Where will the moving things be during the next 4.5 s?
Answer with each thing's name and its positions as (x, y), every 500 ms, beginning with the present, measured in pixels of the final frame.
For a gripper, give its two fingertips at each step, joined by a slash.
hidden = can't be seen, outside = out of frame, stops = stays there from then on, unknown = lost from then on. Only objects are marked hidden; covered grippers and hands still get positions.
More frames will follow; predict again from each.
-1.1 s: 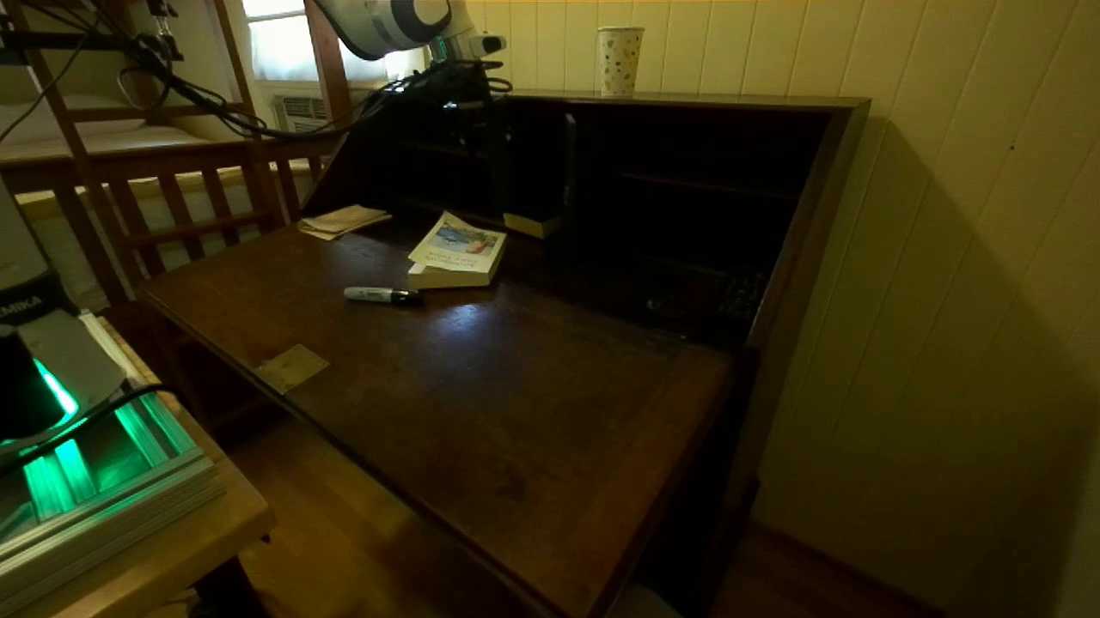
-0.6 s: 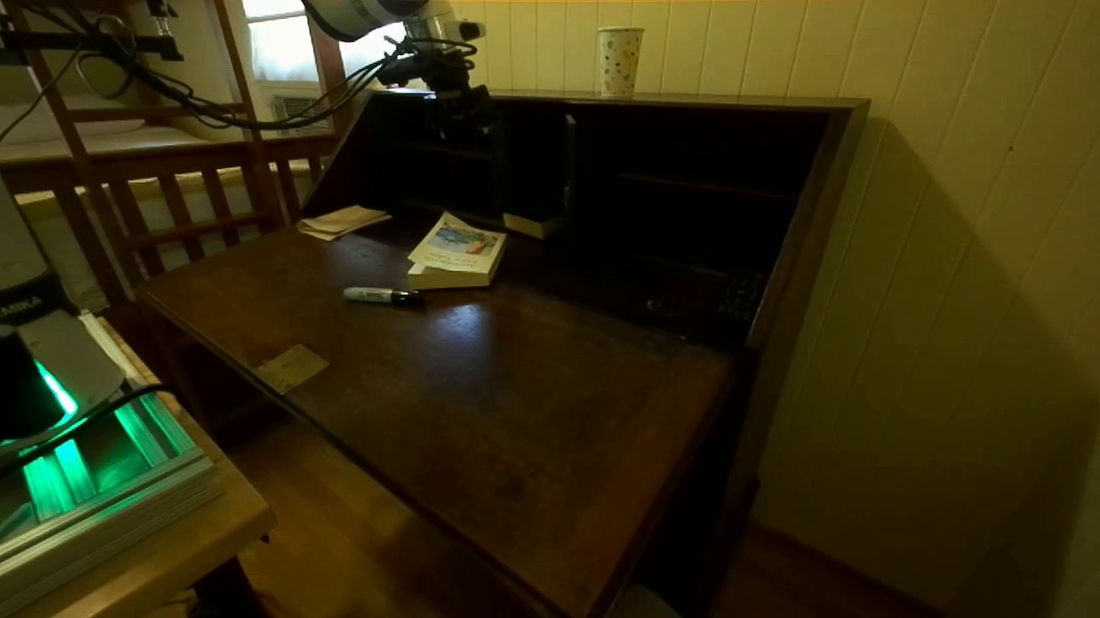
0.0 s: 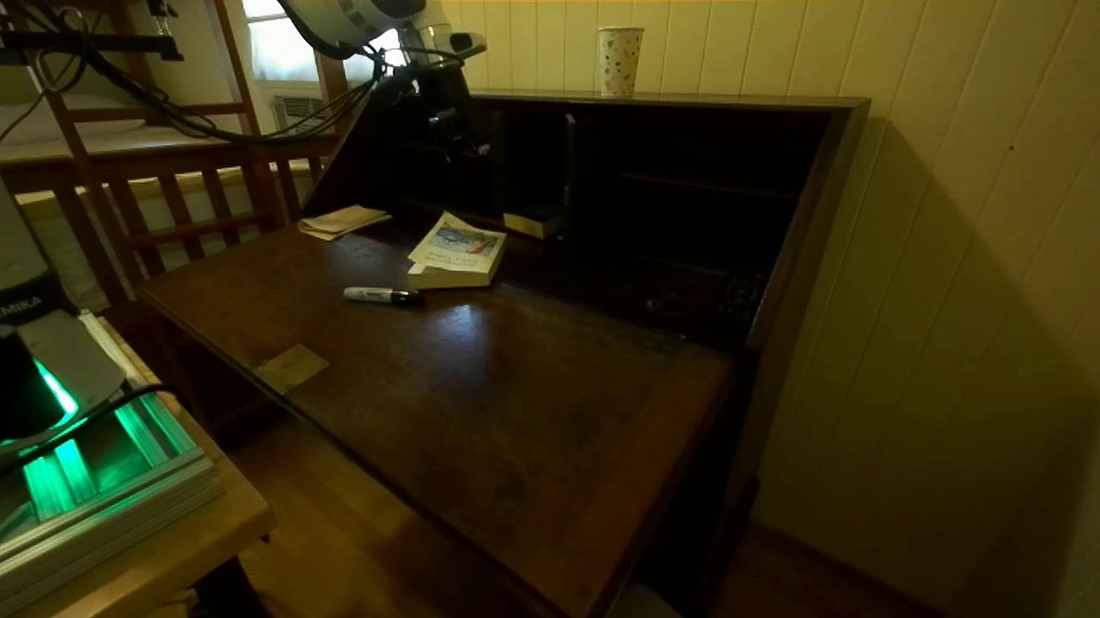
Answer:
gripper: (488, 168)/(464, 174) (495, 181)/(473, 184) (512, 206)/(499, 205) (520, 217)/(520, 217) (526, 226)/(526, 226) (539, 220)/(539, 220) (545, 217)/(545, 217) (530, 196)/(530, 196) (479, 189)/(478, 190) (460, 161)/(454, 162)

